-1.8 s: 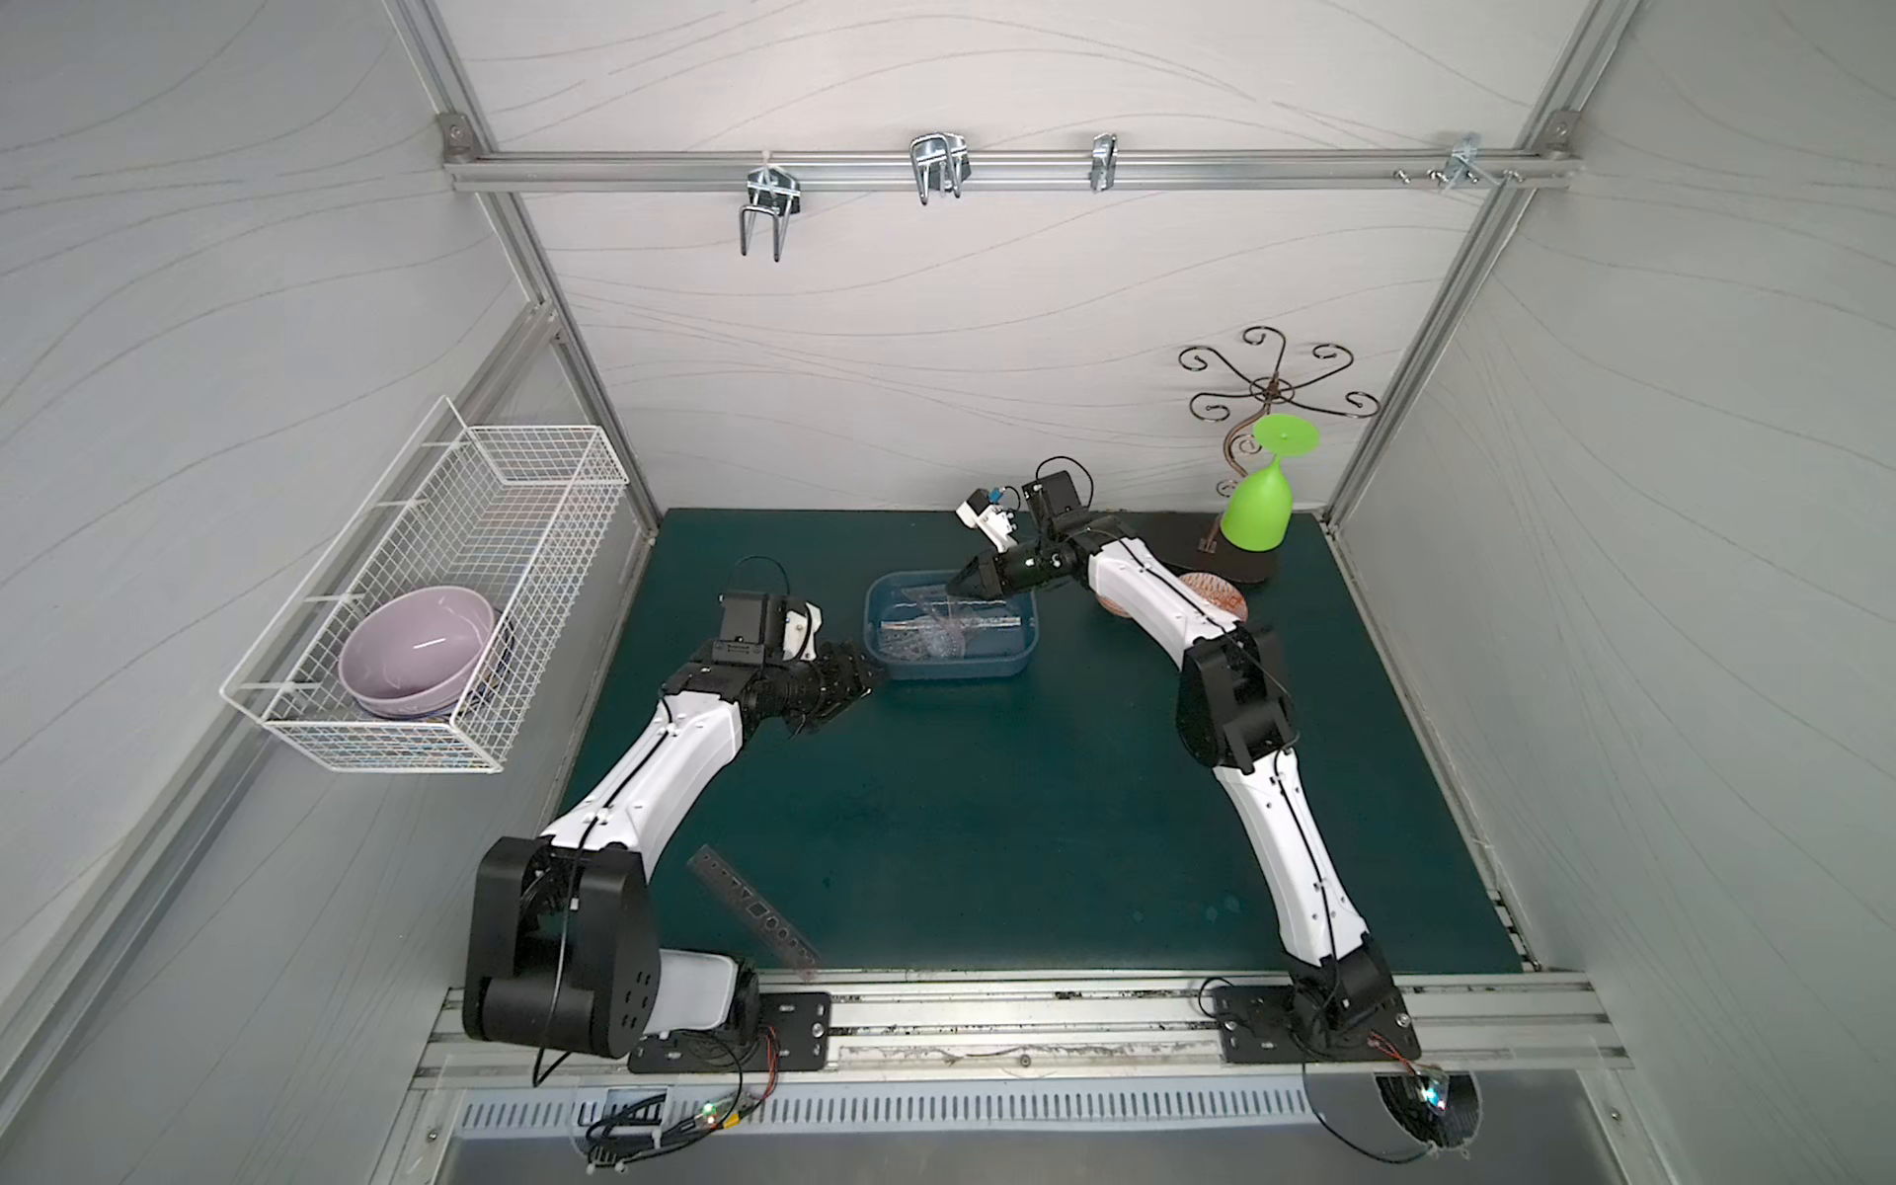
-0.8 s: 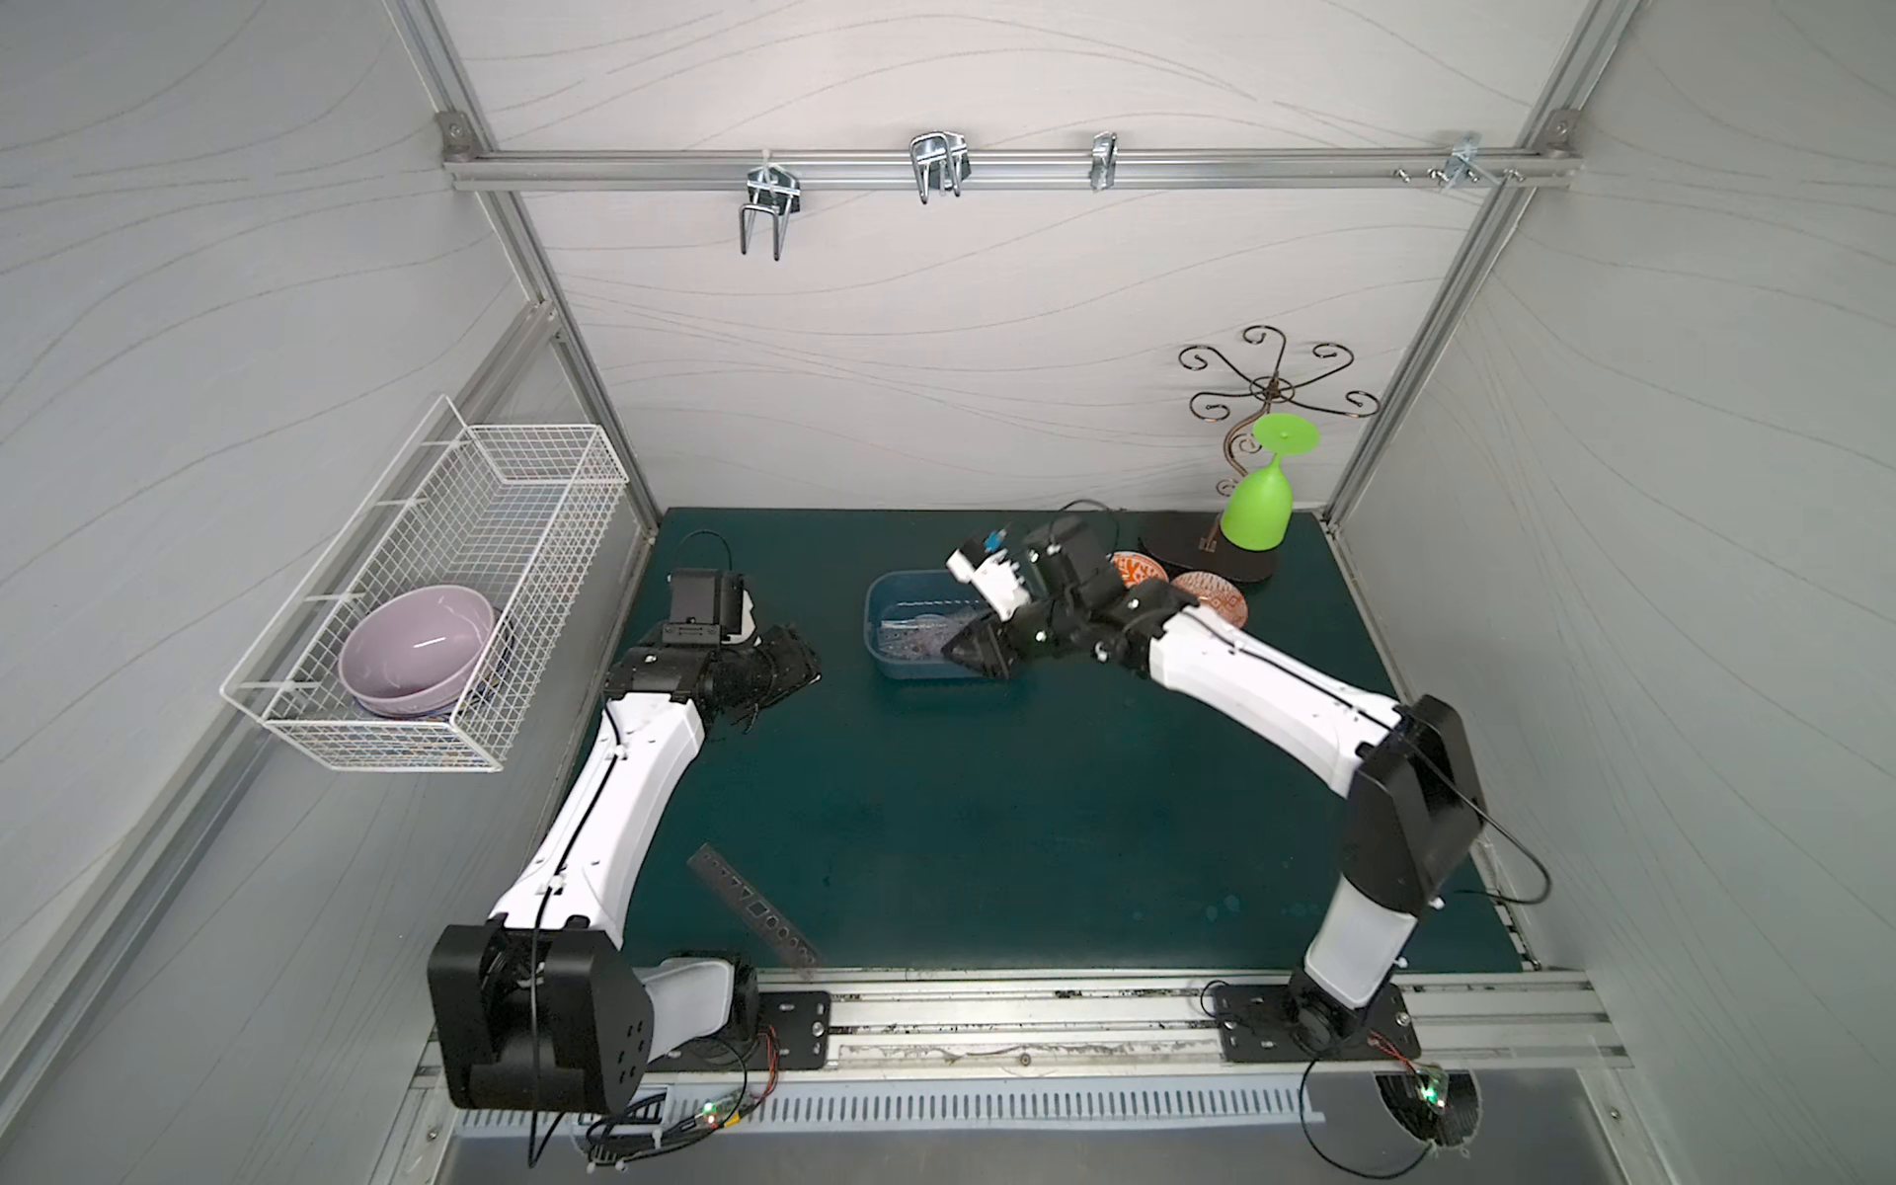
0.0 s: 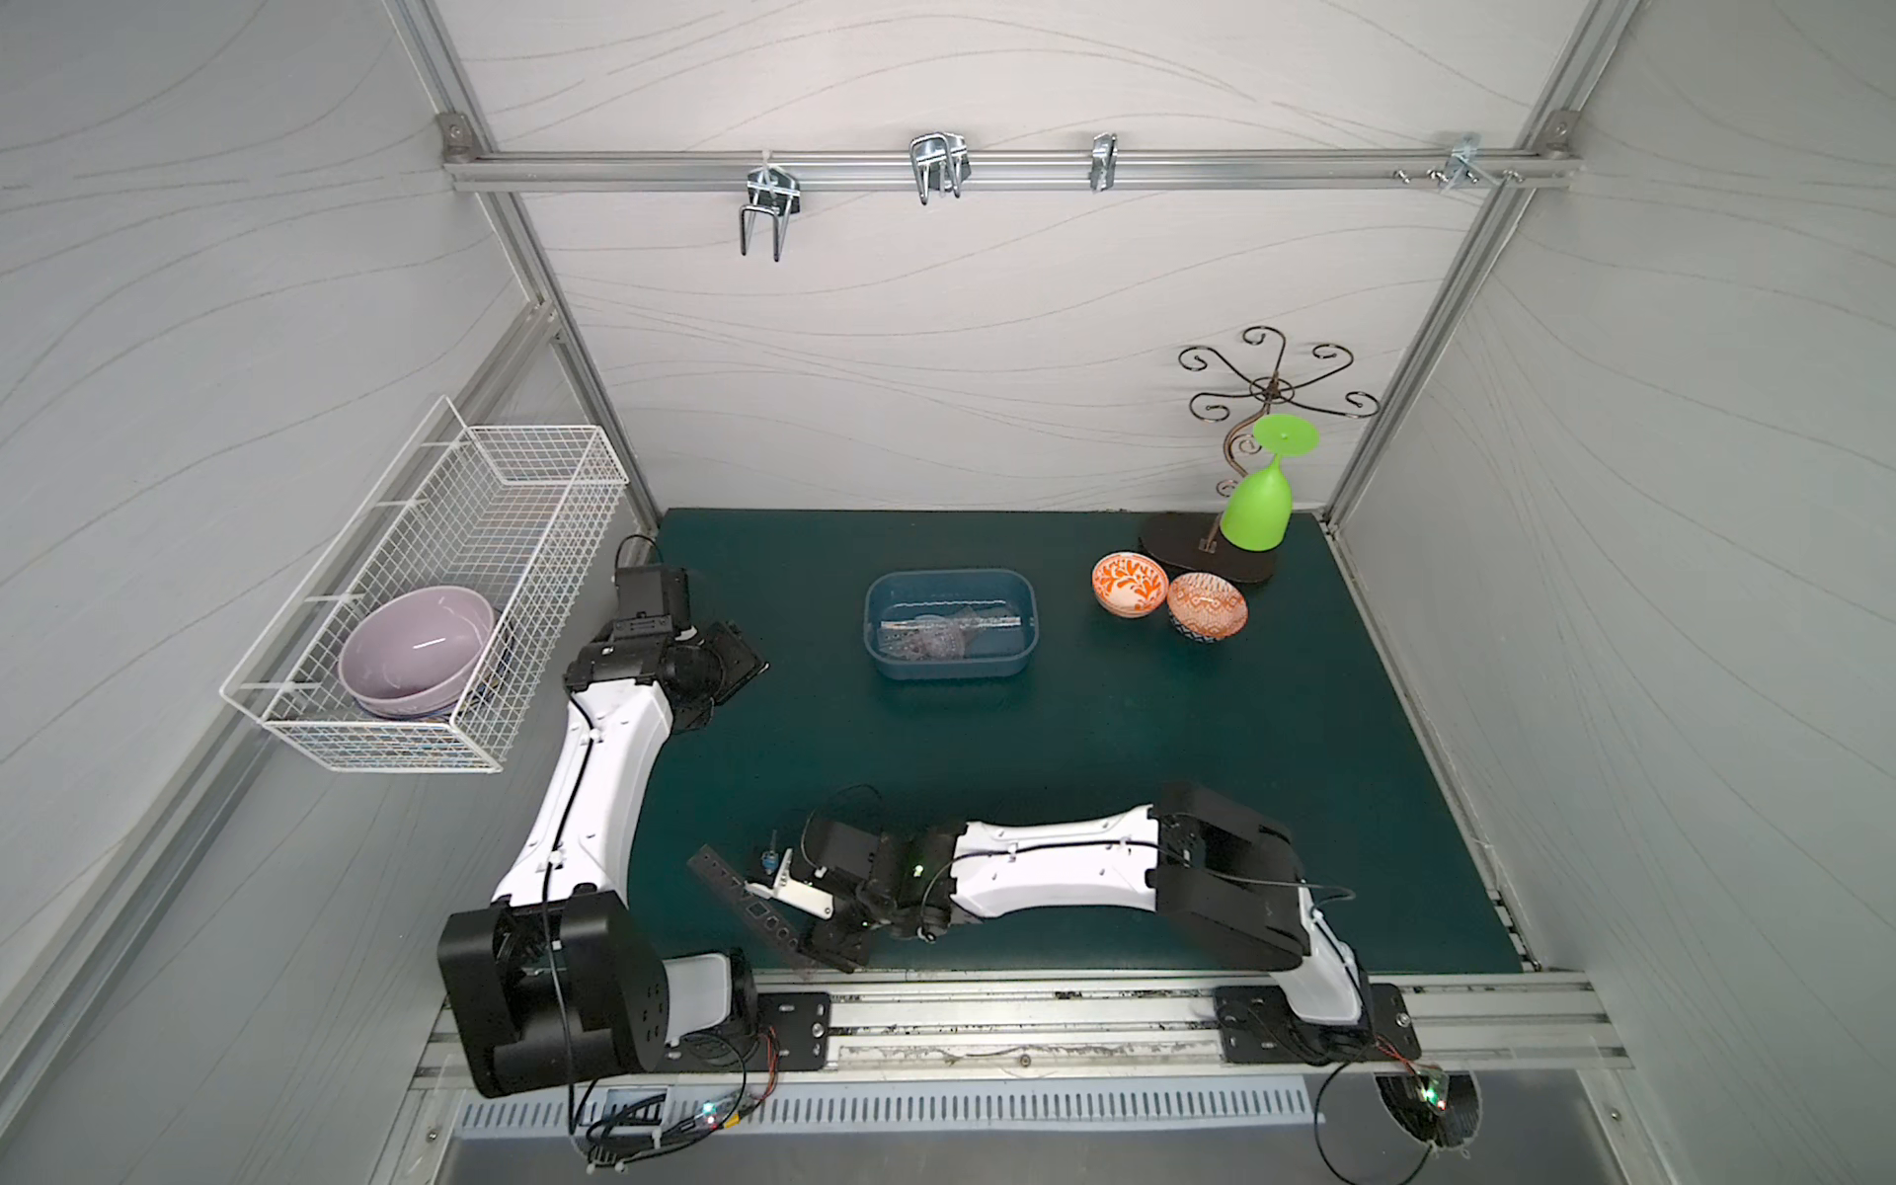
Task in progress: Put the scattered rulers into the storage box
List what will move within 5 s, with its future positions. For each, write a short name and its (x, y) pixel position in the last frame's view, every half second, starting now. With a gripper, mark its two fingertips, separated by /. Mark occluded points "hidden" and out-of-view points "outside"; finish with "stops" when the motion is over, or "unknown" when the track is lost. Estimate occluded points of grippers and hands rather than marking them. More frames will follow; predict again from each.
brown translucent stencil ruler: (753, 907) (753, 907) (753, 907) (753, 907) (754, 902) (768, 869) (782, 836) (785, 829) (787, 830) (798, 835) (824, 845)
left gripper: (767, 667)/(758, 655) (735, 649)/(726, 640) (718, 637)/(709, 625) (708, 634)/(699, 622) (710, 635)/(701, 626) (722, 666)/(714, 655) (735, 696)/(726, 684) (762, 736)/(752, 723) (791, 776)/(780, 761) (816, 793)/(804, 779) (837, 795)/(825, 780)
right gripper: (812, 954)/(800, 939) (785, 957)/(776, 942) (785, 947)/(776, 932) (766, 959)/(757, 947) (761, 962)/(755, 948) (803, 891)/(796, 878) (845, 820)/(836, 808) (860, 829)/(851, 817) (867, 851)/(858, 839) (855, 831)/(849, 819) (858, 800)/(850, 791)

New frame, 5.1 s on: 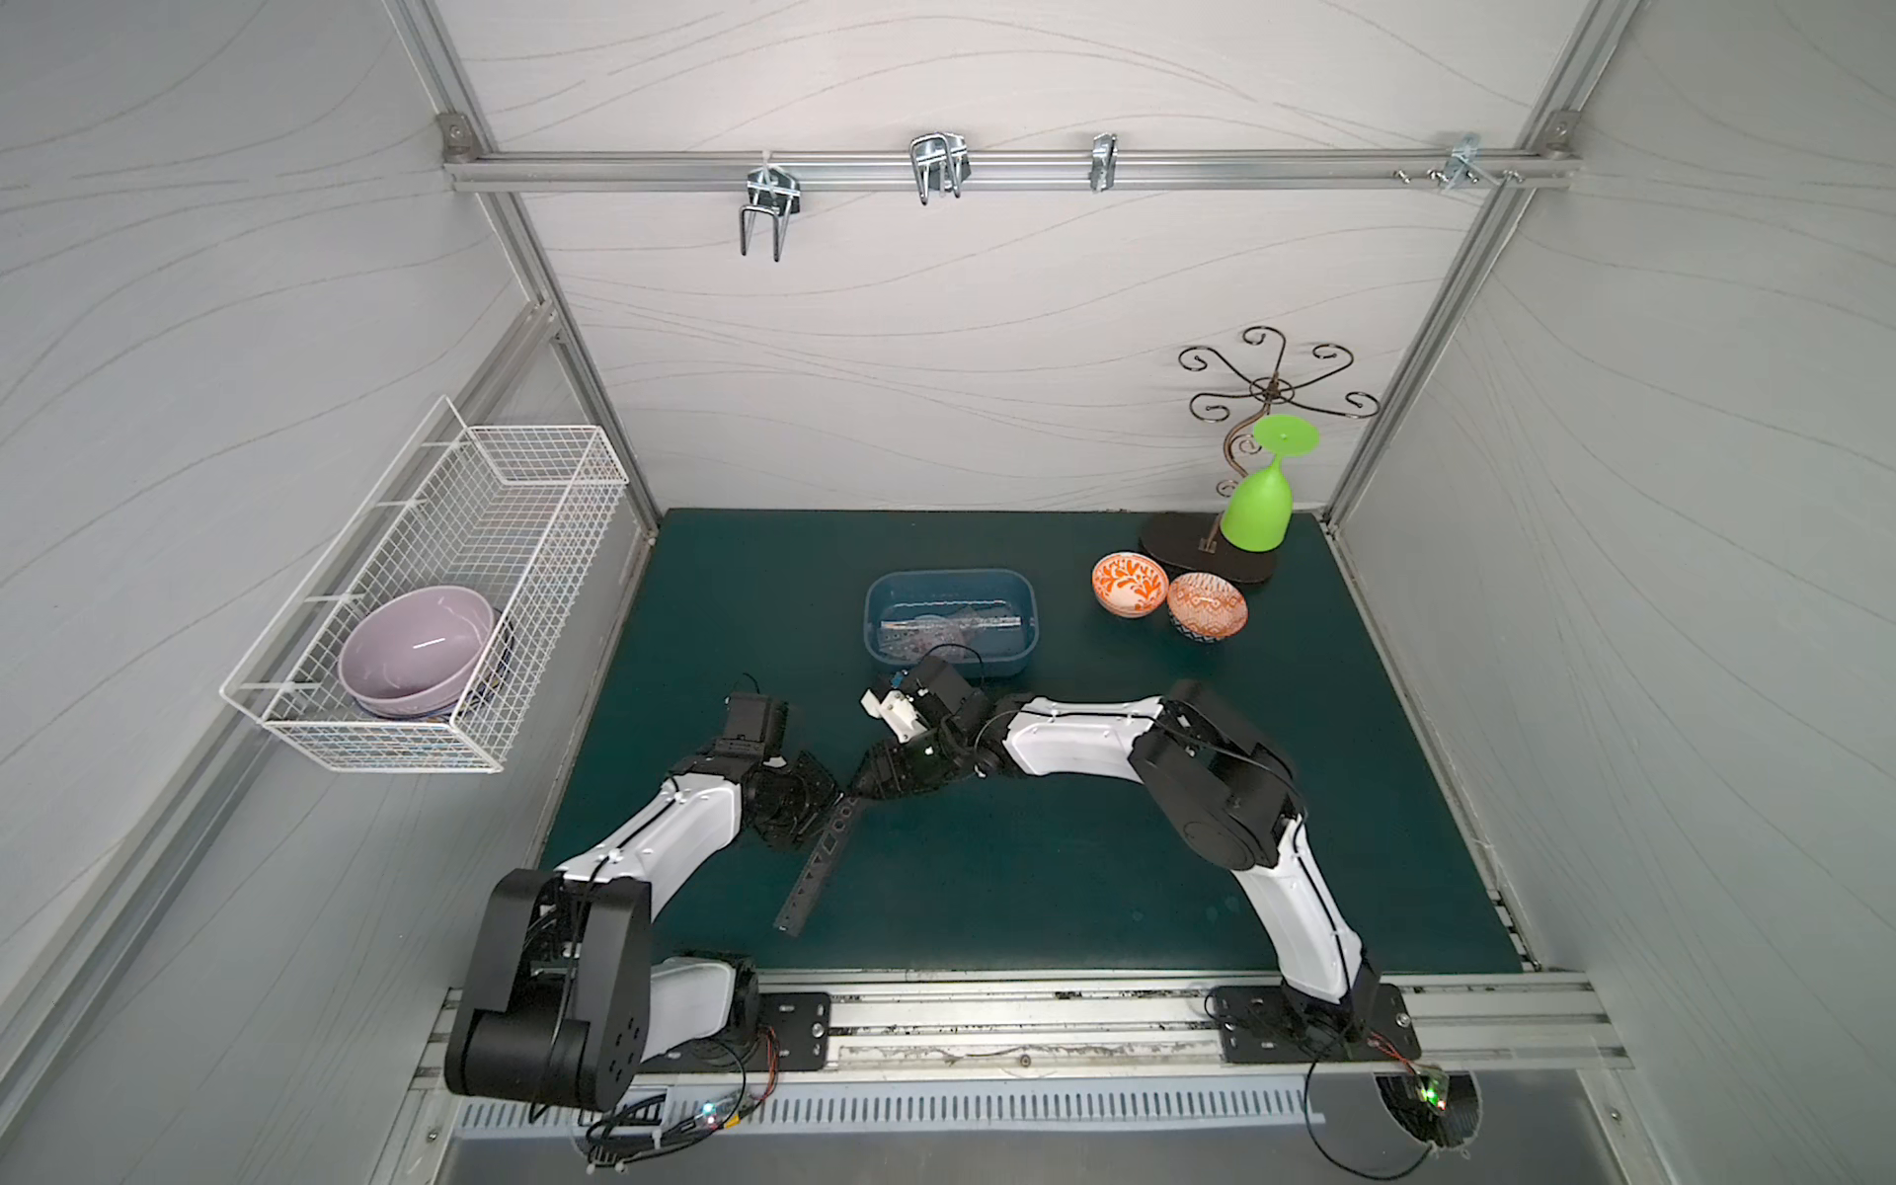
brown translucent stencil ruler: (829, 847) (839, 849) (844, 854) (850, 857) (871, 853) (876, 850) (880, 847) (880, 847) (880, 847) (888, 844) (906, 835)
left gripper: (841, 794)/(829, 779) (851, 798)/(839, 785) (856, 806)/(844, 793) (860, 814)/(849, 799) (877, 806)/(868, 794) (861, 816)/(852, 803) (851, 823)/(842, 808) (856, 819)/(847, 804) (871, 815)/(862, 801) (887, 810)/(878, 798) (898, 806)/(889, 794)
right gripper: (859, 794)/(850, 785) (894, 796)/(887, 785) (899, 808)/(893, 796) (876, 809)/(870, 799) (883, 782)/(877, 773) (881, 782)/(875, 773) (882, 785)/(876, 776) (889, 794)/(881, 785) (896, 797)/(887, 788) (907, 798)/(898, 788) (924, 800)/(915, 788)

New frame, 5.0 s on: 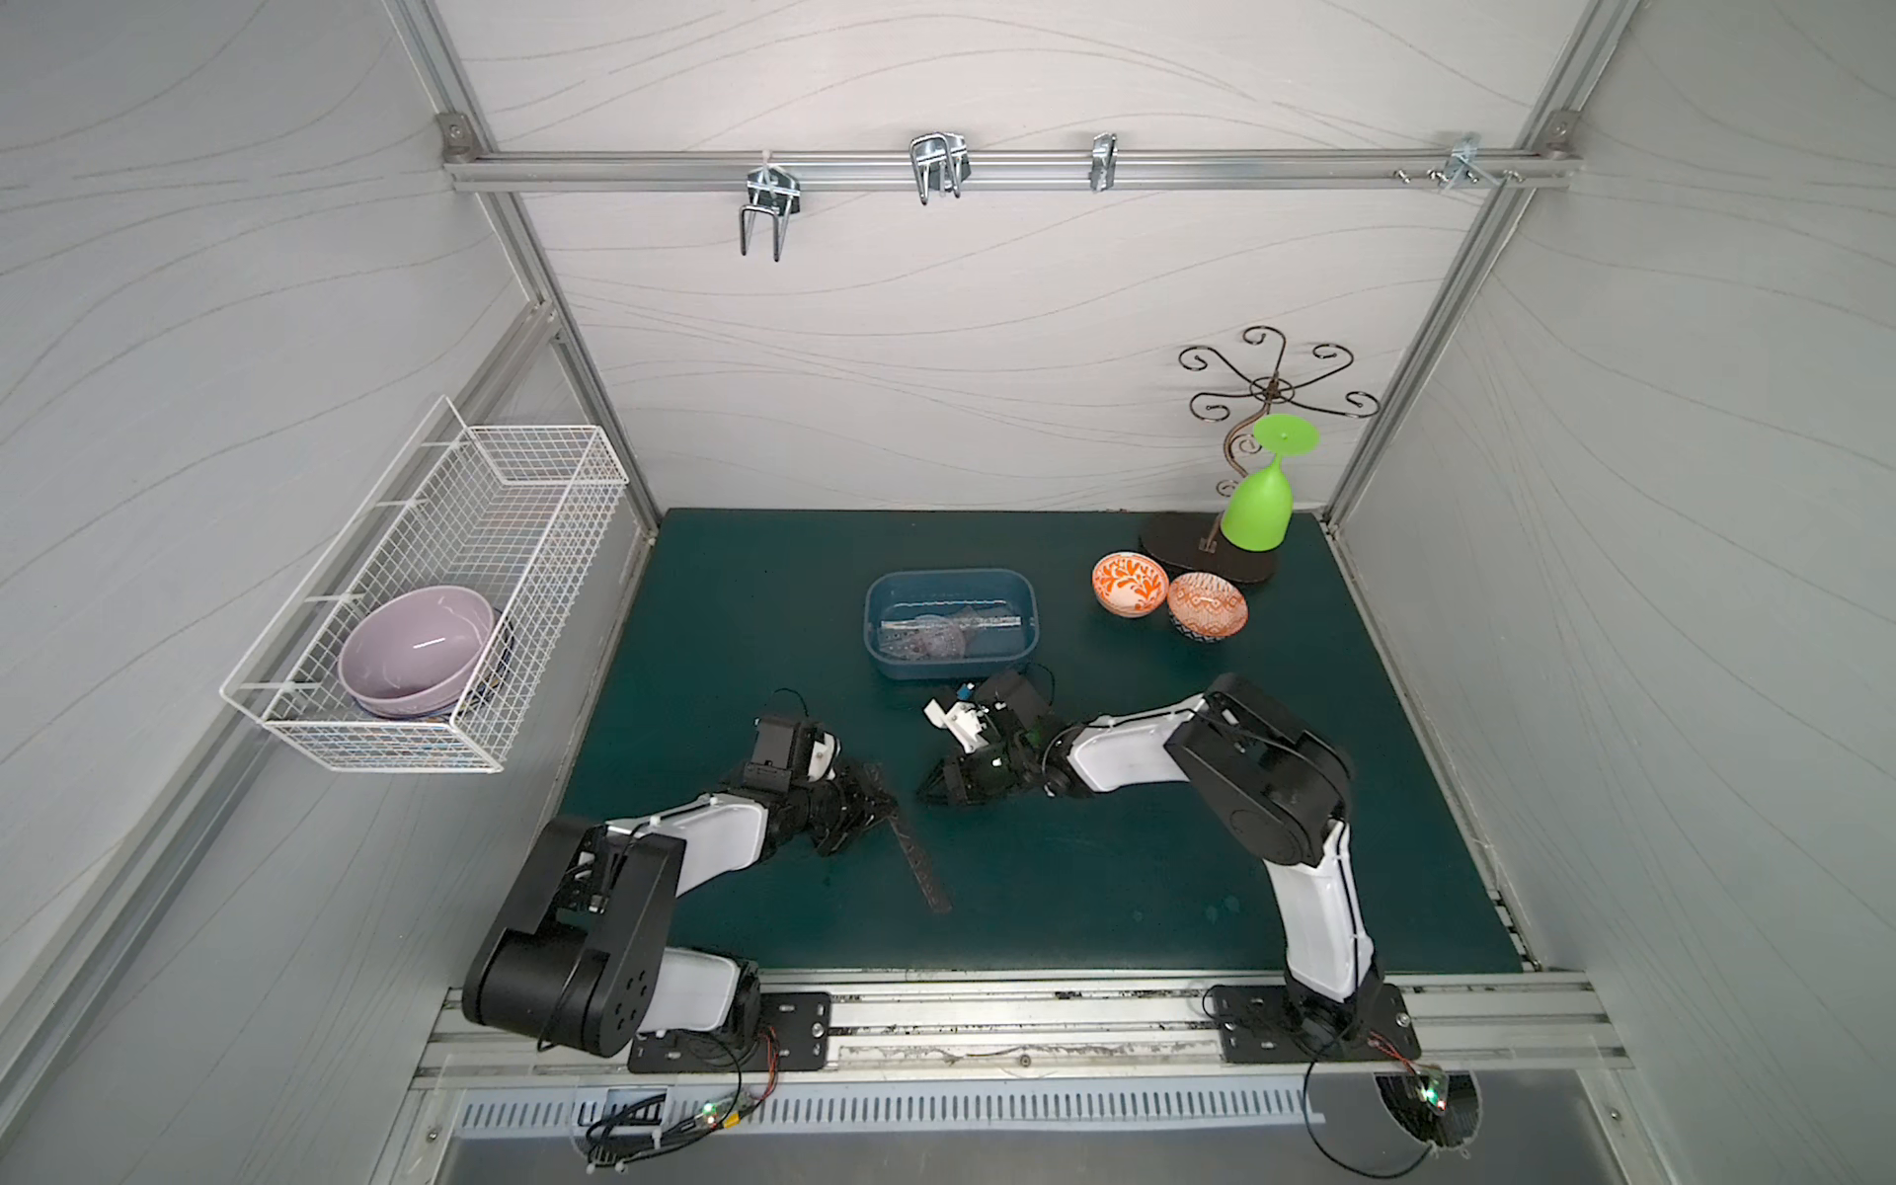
brown translucent stencil ruler: (906, 835) (916, 819) (939, 782) (956, 730) (968, 669) (981, 608) (962, 600) (934, 605) (928, 620) (936, 634) (936, 634)
left gripper: (898, 806)/(889, 794) (914, 782)/(906, 770) (938, 742)/(934, 730) (933, 712)/(929, 700) (907, 690)/(903, 677) (882, 668)/(876, 653) (872, 672)/(866, 657) (865, 682)/(859, 668) (854, 694)/(844, 668) (829, 729)/(819, 692) (811, 751)/(806, 718)
right gripper: (924, 800)/(915, 788) (966, 737)/(957, 725) (966, 714)/(957, 702) (980, 670)/(971, 658) (1003, 612)/(996, 600) (1026, 554)/(1020, 542) (1003, 553)/(997, 541) (967, 566)/(961, 554) (979, 559)/(970, 538) (1088, 611)/(1081, 579) (1205, 707)/(1206, 675)

